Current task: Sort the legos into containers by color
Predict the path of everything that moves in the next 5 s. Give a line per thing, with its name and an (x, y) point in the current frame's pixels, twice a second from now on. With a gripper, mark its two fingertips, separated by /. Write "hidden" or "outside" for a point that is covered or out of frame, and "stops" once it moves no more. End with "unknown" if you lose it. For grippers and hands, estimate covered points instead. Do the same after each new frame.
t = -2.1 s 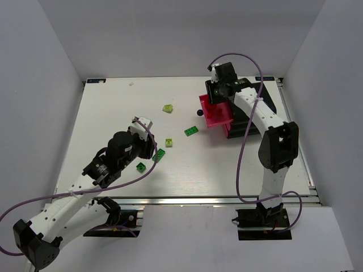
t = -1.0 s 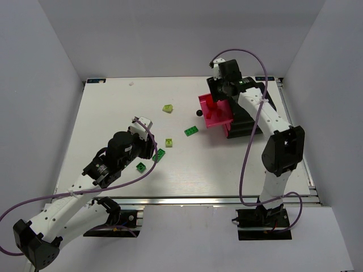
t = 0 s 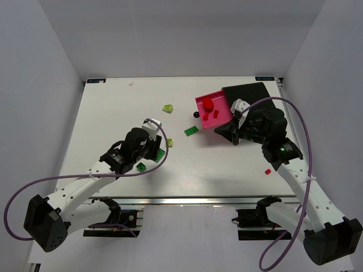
robot's left gripper: (150, 145)/(159, 149) (146, 144)/(156, 147) (145, 142)/(155, 146) (144, 143)/(154, 147) (144, 148)/(154, 152) (141, 145)/(152, 148) (141, 139)/(157, 142) (146, 135)/(162, 138) stops
robot's right gripper: (214, 129)/(214, 129) (221, 128)/(221, 128) (242, 127)/(242, 127) (242, 130)/(242, 130) (248, 127)/(248, 127) (250, 128)/(252, 127) (253, 137)/(257, 134) (274, 151)/(281, 148) (274, 164)/(287, 160) (265, 171)/(277, 166) (263, 172)/(274, 167)

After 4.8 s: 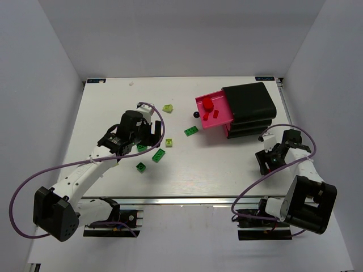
round red lego: (208, 104) (208, 104) (208, 104) (208, 104) (208, 104) (208, 104) (208, 104) (208, 104) (209, 105) (215, 103) (221, 101)
small red lego: (268, 171) hidden hidden hidden hidden hidden (215, 109) (215, 110) (216, 110) (222, 109) (228, 107)
pink drawer with black knob: (214, 109) (214, 109) (214, 109) (214, 109) (214, 109) (214, 109) (214, 109) (214, 109) (217, 110) (223, 109) (230, 107)
robot's left gripper: (145, 135)/(161, 138) (144, 134)/(161, 138) (144, 134)/(161, 138) (144, 134)/(161, 138) (144, 136)/(160, 140) (153, 136)/(168, 140) (172, 133)/(179, 133) (192, 123)/(192, 123) (203, 125)/(203, 125) (206, 122)/(210, 120) (213, 116)/(219, 114)
robot's right gripper: (262, 173)/(274, 167) (263, 173)/(272, 169) (263, 172)/(270, 169) (266, 172)/(270, 170) (254, 155)/(257, 153) (221, 119)/(223, 116) (216, 107)/(224, 100) (236, 109)/(236, 109) (242, 114)/(242, 114) (244, 114)/(244, 114) (246, 114)/(246, 114)

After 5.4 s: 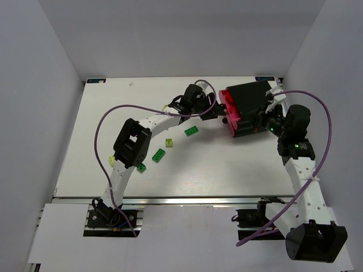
robot's left gripper: (218, 117)/(225, 114) (224, 116)/(230, 113) (227, 113)/(233, 110) (228, 117)/(234, 113) (228, 116)/(233, 113) (222, 122)/(227, 118) (225, 115)/(230, 111) (225, 116)/(230, 112) (225, 115)/(230, 111) (227, 113)/(230, 110) (219, 115)/(221, 112)

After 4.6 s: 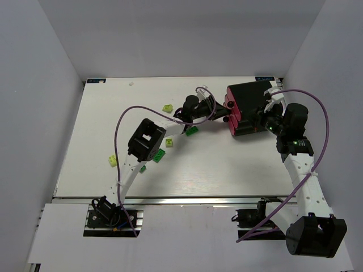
pink drawer with black knob: (239, 111) (234, 112) (229, 113) stops
long green lego: (191, 131) (191, 131) (191, 131) (191, 131) (191, 131) hidden hidden hidden (195, 138) (199, 118) (216, 102)
robot's left gripper: (227, 113)/(229, 111) (216, 115)/(218, 112) (211, 119)/(216, 113) (191, 98)/(197, 96) (143, 130)/(158, 131) (120, 127)/(139, 126) (120, 128)/(139, 127) (120, 128)/(139, 127) (121, 129)/(139, 128) (123, 130)/(141, 130) (125, 130)/(143, 130)
robot's right gripper: (246, 114)/(246, 114) (244, 115)/(244, 115) (236, 121)/(245, 115) (228, 135)/(234, 123) (204, 146)/(200, 129) (191, 139)/(186, 127) (193, 137)/(188, 126) (194, 137)/(189, 130) (194, 139)/(192, 134) (191, 122)/(192, 116) (213, 102)/(218, 98)

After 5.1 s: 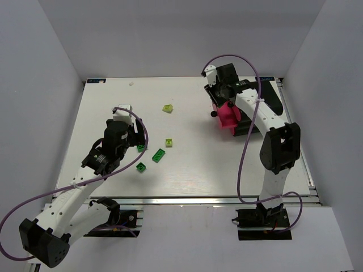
long green lego: (219, 101) (222, 99) (224, 108) (225, 112) stops
robot's left gripper: (125, 130)/(143, 131) (126, 130)/(143, 131) (126, 131)/(144, 131) (140, 138)/(145, 138) (139, 148)/(153, 142) (135, 150)/(150, 142) (136, 151)/(148, 146) (150, 140)/(159, 137) (209, 108)/(217, 109) (214, 98)/(222, 99) (217, 98)/(225, 99)
robot's right gripper: (214, 101)/(219, 98) (217, 96)/(222, 93) (218, 99)/(225, 94) (213, 117)/(218, 113) (212, 140)/(217, 131) (213, 139)/(217, 129) (213, 139)/(217, 129) (214, 136)/(219, 128) (239, 115)/(239, 115) (243, 113)/(243, 113) (243, 113)/(243, 113)

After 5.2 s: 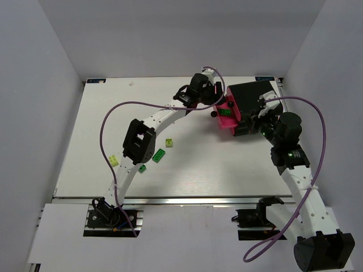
long green lego: (159, 155) (159, 155) (159, 155) (159, 155) (159, 155) (159, 155) (159, 155) (160, 155) (165, 153) (170, 151) (174, 150)
robot's left gripper: (216, 99)/(226, 100) (217, 96)/(227, 97) (167, 114)/(179, 116) (126, 139)/(145, 141) (103, 138)/(123, 133) (101, 139)/(121, 133) (100, 139)/(120, 133) (100, 139)/(120, 133) (99, 139)/(119, 133) (100, 139)/(120, 134) (107, 139)/(125, 134)
robot's right gripper: (242, 113)/(242, 113) (239, 115)/(240, 114) (209, 163)/(208, 145) (187, 170)/(178, 154) (178, 168)/(167, 155) (175, 165)/(163, 153) (166, 159)/(156, 149) (163, 158)/(154, 150) (168, 161)/(161, 156) (166, 160)/(163, 155) (186, 140)/(187, 134)

